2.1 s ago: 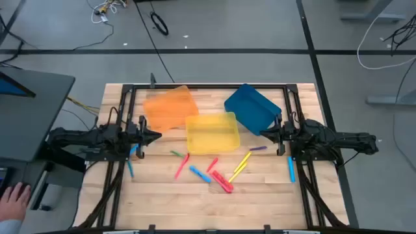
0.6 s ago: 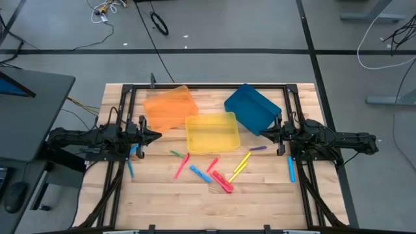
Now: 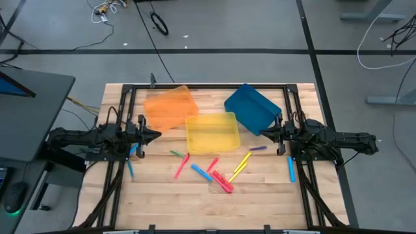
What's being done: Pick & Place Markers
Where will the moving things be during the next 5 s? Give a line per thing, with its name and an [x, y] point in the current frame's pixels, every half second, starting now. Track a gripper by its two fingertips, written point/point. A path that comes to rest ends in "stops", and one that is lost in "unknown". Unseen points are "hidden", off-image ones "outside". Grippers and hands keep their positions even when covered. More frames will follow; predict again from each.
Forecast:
robot's left gripper: [162, 134]/[162, 135] [150, 119]/[150, 120] [156, 103]/[156, 104] [158, 94]/[159, 95] [148, 89]/[148, 90] [146, 89]/[147, 90] [146, 87]/[147, 88] [147, 95]/[147, 97] [147, 95]/[147, 97] [147, 96]/[148, 98] [150, 99]/[150, 100]
robot's right gripper: [259, 133]/[259, 132] [280, 107]/[280, 106] [278, 92]/[279, 90] [281, 81]/[282, 80] [280, 89]/[280, 88] [271, 104]/[273, 99] [265, 124]/[266, 117] [265, 144]/[265, 135] [261, 153]/[260, 143] [258, 156]/[258, 148] [257, 156]/[257, 148]

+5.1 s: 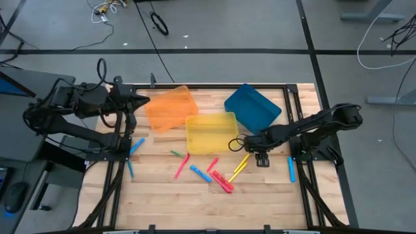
robot's right gripper: [257, 156]/[257, 147] [256, 152]/[256, 148] [256, 151]/[256, 150] [257, 146]/[258, 146] [255, 147]/[255, 147] [247, 155]/[251, 148] [246, 153]/[250, 147] [245, 154]/[249, 148] [246, 153]/[248, 150] [246, 153]/[248, 151] [251, 156]/[252, 155]

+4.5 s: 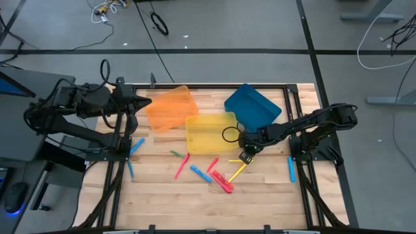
robot's right gripper: [246, 153]/[248, 151] [251, 156]/[252, 155] [260, 157]/[261, 156] [259, 150]/[260, 148] [252, 129]/[254, 128] [255, 109]/[257, 108] [248, 106]/[249, 105] [248, 112]/[250, 111] [248, 115]/[251, 113] stops

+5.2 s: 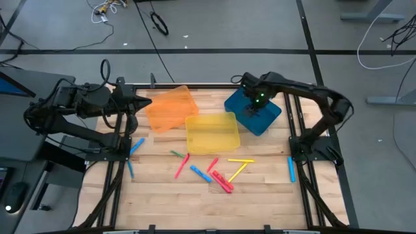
robot's left gripper: [152, 101]/[152, 102] [157, 112]/[157, 113] [171, 138]/[170, 139] [172, 145]/[171, 147] [173, 142]/[169, 152] [177, 145]/[175, 154] [177, 149]/[174, 157] [176, 151]/[173, 159] [176, 152]/[175, 156] [175, 152]/[175, 154] [177, 146]/[176, 148]
robot's right gripper: [252, 114]/[258, 109] [264, 126]/[264, 126] [264, 134]/[264, 134] stops

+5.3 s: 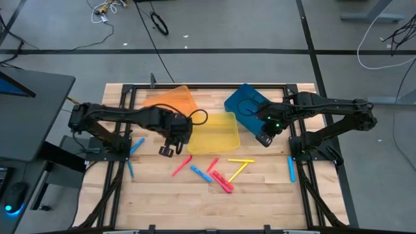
green marker: hidden [188, 135] [199, 121] [210, 108] [219, 97] [219, 95] [220, 95] [220, 95] [220, 95] [224, 95] [240, 93]
robot's left gripper: [179, 139]/[179, 141] [187, 133]/[187, 135] [210, 113]/[210, 115] [217, 102]/[218, 104] [219, 97]/[219, 99] [219, 96]/[219, 98] [219, 96]/[219, 98] [219, 96]/[219, 98] [218, 95]/[219, 99] [217, 92]/[218, 99] [206, 91]/[209, 100]
robot's right gripper: [262, 136]/[262, 136] [261, 135]/[262, 135] [250, 125]/[250, 125] [231, 108]/[232, 105] [217, 104]/[220, 92] [213, 99]/[216, 90] [215, 95]/[215, 92] [215, 94]/[216, 92] [215, 94]/[215, 92] [219, 94]/[219, 92] [237, 92]/[238, 90]

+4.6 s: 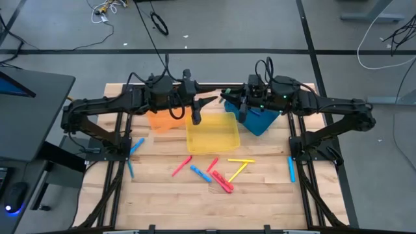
green marker: [225, 96] [244, 92] [259, 90] [259, 97] [254, 100] [255, 107] [256, 114] [255, 115] stops
robot's left gripper: [215, 90]/[217, 97] [205, 93]/[207, 102] [201, 98]/[203, 107] [201, 98]/[203, 107] [201, 98]/[203, 107] [201, 98]/[203, 107] [201, 98]/[203, 107] [201, 98]/[203, 107] [201, 98]/[203, 107] [201, 98]/[203, 107] [199, 101]/[201, 110]
robot's right gripper: [221, 94]/[222, 92] [241, 91]/[242, 89] [255, 86]/[256, 85] [254, 97]/[256, 96] [249, 100]/[250, 98] [250, 108]/[251, 107] [251, 114]/[253, 112] [249, 114]/[251, 113] [249, 116]/[254, 111] [253, 109]/[256, 106] [259, 124]/[259, 123]

